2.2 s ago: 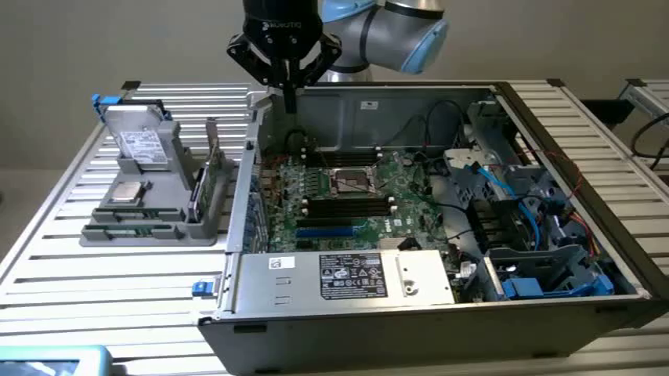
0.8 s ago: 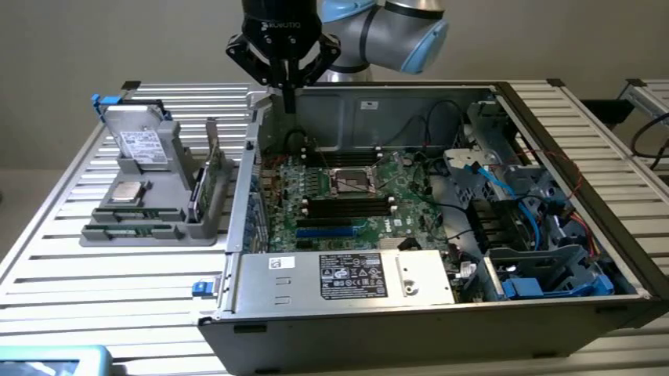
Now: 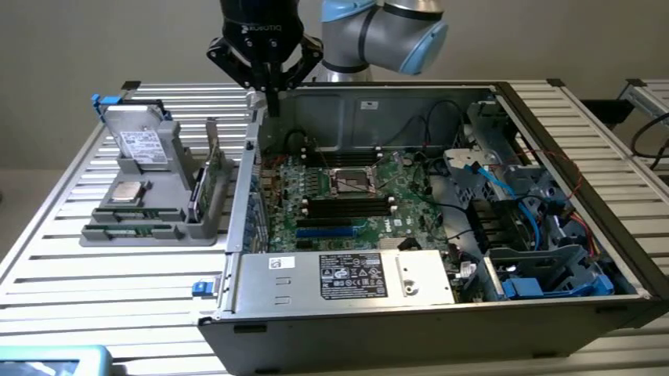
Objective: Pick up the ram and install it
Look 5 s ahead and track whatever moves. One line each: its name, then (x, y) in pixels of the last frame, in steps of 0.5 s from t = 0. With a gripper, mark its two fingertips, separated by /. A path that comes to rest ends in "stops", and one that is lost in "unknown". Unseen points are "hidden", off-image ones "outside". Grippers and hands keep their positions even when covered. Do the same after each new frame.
gripper: (275, 113)/(275, 113) (258, 115)/(258, 115) (240, 116)/(240, 116) (222, 118)/(222, 118) (205, 120)/(204, 120) (187, 122)/(187, 122) (171, 128)/(171, 128) (160, 138)/(159, 138) (149, 147)/(148, 147) (135, 153)/(135, 153) (123, 158)/(122, 158)

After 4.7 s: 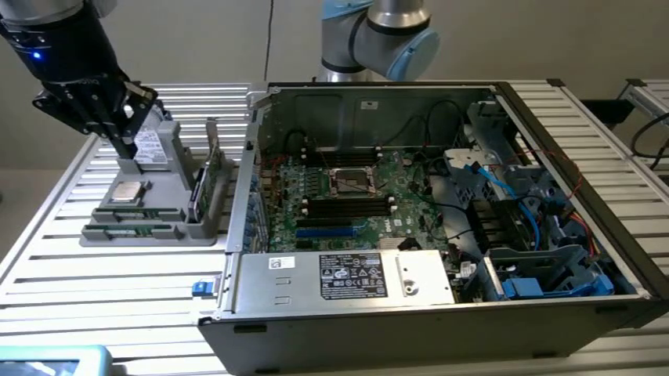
gripper: (130, 155)/(129, 155) (120, 159)/(119, 159) (117, 160)/(117, 160) (113, 161)/(112, 161) (110, 165)/(109, 165) (111, 169)/(111, 169) (113, 172)/(113, 172) stops

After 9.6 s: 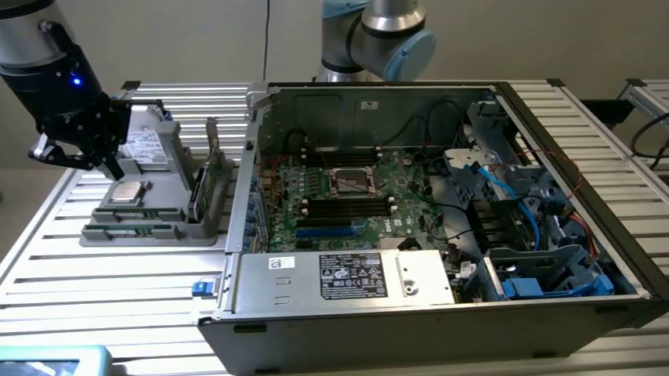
gripper: (115, 177)/(115, 178) (115, 178)/(115, 178) (115, 178)/(115, 178) (115, 178)/(115, 179) (115, 179)/(115, 179) (116, 178)/(114, 180) (121, 176)/(112, 188) (124, 180)/(114, 194) (126, 185)/(116, 199) (128, 189)/(119, 203) (130, 191)/(122, 205)

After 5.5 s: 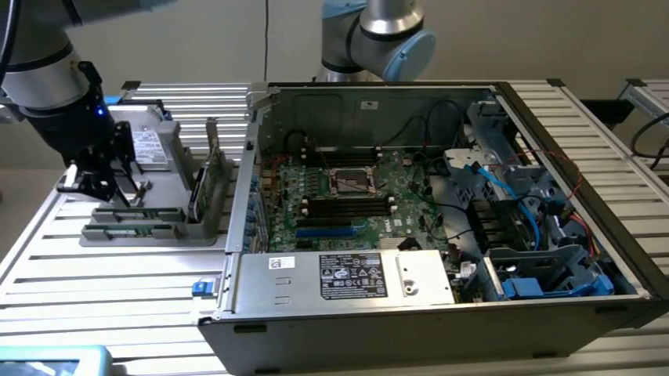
gripper: (131, 194)/(123, 208) (133, 197)/(125, 211) (135, 203)/(127, 217) (137, 206)/(129, 220) (137, 209)/(130, 223) (139, 212)/(131, 226) (141, 214)/(133, 228) (142, 216)/(135, 230) (143, 218)/(136, 232) stops

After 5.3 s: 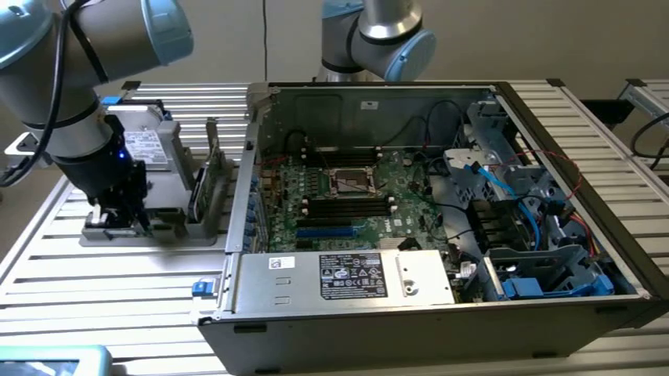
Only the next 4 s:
green RAM stick: (130, 231) (128, 228) (124, 222) (118, 214) (111, 207) (105, 198) (99, 189) (99, 180) (99, 171)
gripper: (143, 226)/(140, 231) (141, 226)/(140, 227) (135, 218)/(135, 219) (130, 211)/(129, 212) (124, 204)/(123, 205) (117, 194)/(117, 195) (113, 185)/(113, 186) (113, 177)/(112, 178) (116, 167)/(115, 168)

